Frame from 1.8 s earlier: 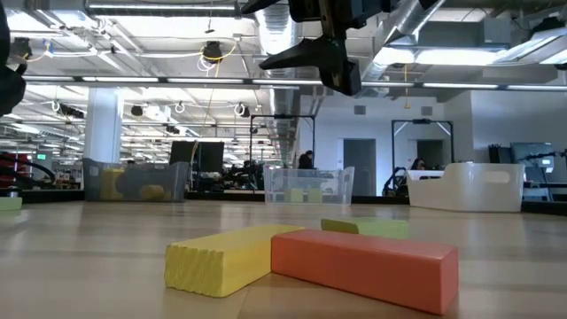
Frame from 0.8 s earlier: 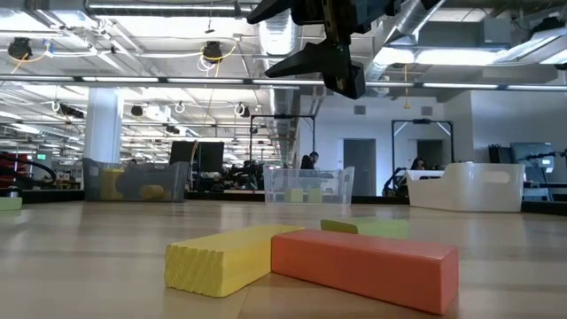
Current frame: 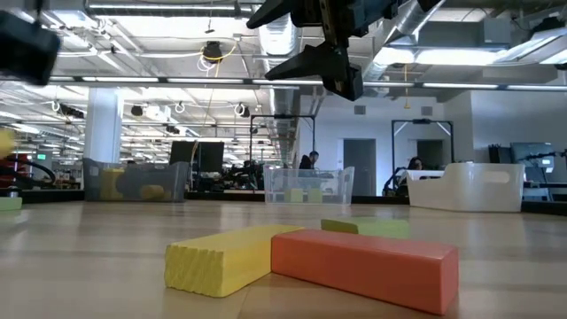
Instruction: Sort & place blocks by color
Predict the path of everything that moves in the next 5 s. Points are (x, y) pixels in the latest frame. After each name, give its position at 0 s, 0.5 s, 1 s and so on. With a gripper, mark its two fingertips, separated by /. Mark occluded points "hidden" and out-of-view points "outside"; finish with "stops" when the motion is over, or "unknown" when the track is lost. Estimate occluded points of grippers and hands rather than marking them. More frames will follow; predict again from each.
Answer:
small yellow block: (2, 142) hidden hidden hidden hidden hidden hidden (194, 4) (194, 14) (189, 36) (161, 98)
robot's left gripper: outside outside outside outside outside outside outside (200, 30)/outside (204, 28)/(204, 5) (194, 55)/(195, 44) (158, 105)/(163, 103)
robot's right gripper: (251, 25)/(270, 77) outside/(243, 26) outside outside outside outside outside outside outside/(190, 1) outside/(207, 40) (257, 42)/(271, 73)

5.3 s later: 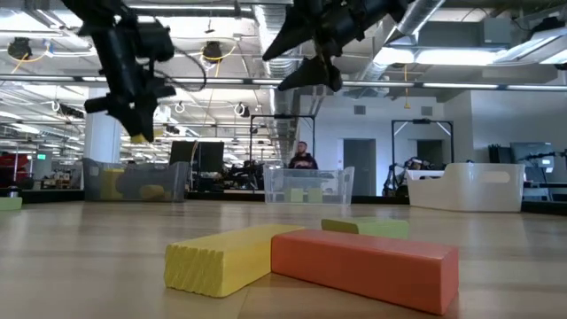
small yellow block: (144, 136) (134, 183) (129, 187) (125, 191) (121, 194) stops
rounded green block: (365, 229) (365, 229) (365, 229) (365, 229) (365, 229) (365, 229) (364, 229) (327, 159) (281, 72) (249, 24) (235, 35)
robot's left gripper: (141, 141)/(147, 140) (132, 162)/(148, 162) (145, 131)/(161, 124) (97, 126)/(87, 105) (62, 175)/(40, 169) (126, 138)/(105, 113) (123, 137)/(104, 111) (117, 140)/(95, 116) (186, 55)/outside (217, 52)/(226, 1) (221, 71)/(232, 26)
robot's right gripper: (263, 56)/(278, 85) (269, 58)/(284, 89) (275, 47)/(288, 83) (298, 11)/(309, 66) (329, 5)/(347, 68) (472, 85)/(384, 140) (395, 256)/(340, 238) (378, 248)/(347, 238) (282, 49)/(281, 59) (234, 36)/(239, 45) (226, 36)/(233, 45)

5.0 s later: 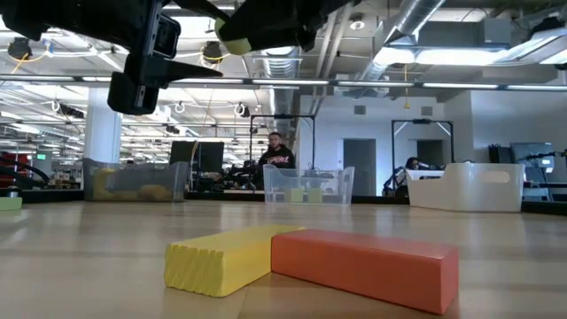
rounded green block: (235, 35) (235, 45) (235, 51) (235, 55) (236, 66) (249, 104) (290, 136) (313, 176) (323, 197) stops
robot's left gripper: (221, 71)/(232, 26) (229, 74)/(238, 39) (236, 74)/(243, 49) (238, 68)/(241, 57) (240, 76)/(242, 67) (244, 115)/(248, 109) (293, 137)/(296, 133) (295, 146)/(307, 140) (260, 116)/(272, 114) (209, 5)/outside outside
robot's right gripper: (226, 36)/(233, 45) (227, 48)/(233, 56) (226, 51)/(232, 59) (228, 56)/(234, 62) (229, 49)/(239, 62) (336, 60)/(337, 72) (366, 87)/(366, 92) (368, 86)/(365, 91) (392, 81)/(389, 97) (527, 33)/(542, 73) outside/(544, 63)

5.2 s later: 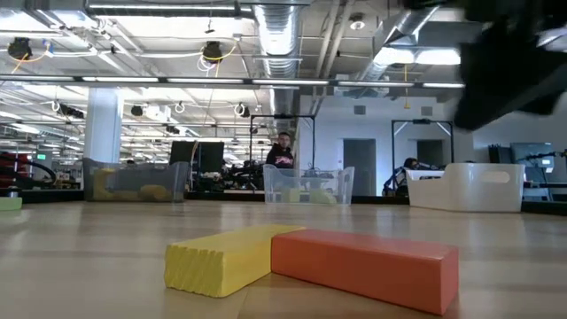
long red block: (365, 269) (365, 269) (365, 269) (360, 148) (356, 58) hidden (269, 9) (278, 18) (345, 75) (414, 134) (444, 161)
robot's left gripper: outside (54, 4)/outside outside outside outside outside (237, 16)/outside (259, 30)/outside (234, 35)/(246, 7) (217, 31)/(229, 6) (215, 34)/(228, 10)
robot's right gripper: (483, 13)/(470, 121) (343, 162)/(363, 191) (337, 289)/(366, 262) (372, 260)/(378, 254) outside outside outside/(265, 6) (268, 13)/(268, 18) (332, 70)/(331, 71) (416, 138)/(418, 137) (441, 173)/(447, 170)

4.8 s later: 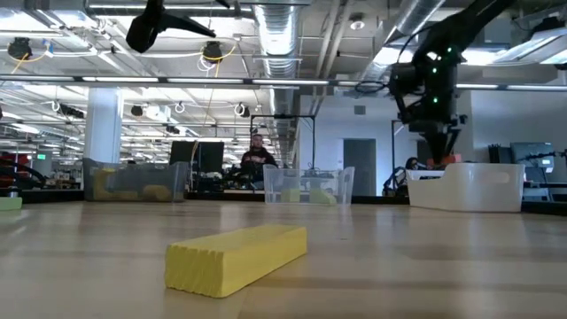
robot's left gripper: (216, 34)/(228, 10) (215, 33)/(228, 9) (215, 36)/(228, 11) (198, 55)/(211, 30) (142, 79)/(154, 57) (61, 104)/(57, 79) outside outside outside outside (153, 127)/(196, 60)
robot's right gripper: (436, 161)/(440, 159) (442, 180)/(451, 176) (419, 149)/(429, 146) (362, 82)/(371, 91) (341, 24)/(343, 49) (349, 5)/(343, 49) outside/(369, 45) outside/(375, 49) outside/(373, 47) outside/(368, 45) (445, 48)/(405, 93)

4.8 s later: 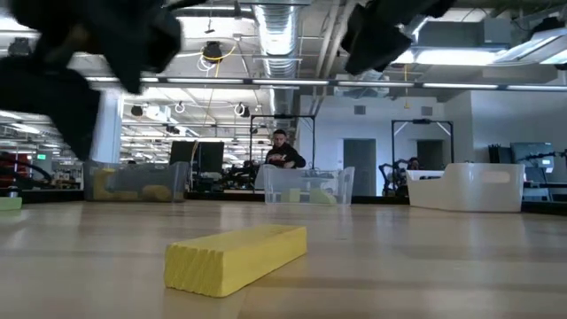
long yellow block: (235, 259) (235, 259) (235, 259) (224, 254) (222, 165) (194, 20) (142, 72) (131, 146) (131, 169) (130, 176) (129, 183)
robot's left gripper: (75, 159)/(119, 103) (177, 136)/(229, 54) (236, 219)/(322, 194) (200, 268)/(288, 282) (210, 257)/(224, 261) outside (127, 82)/(131, 83) (125, 147)/(130, 148) (128, 149)/(140, 151) (68, 137)/(69, 132) (23, 166)/outside
robot's right gripper: (384, 16)/(352, 66) (508, 53)/(455, 102) outside outside outside outside outside outside outside outside outside

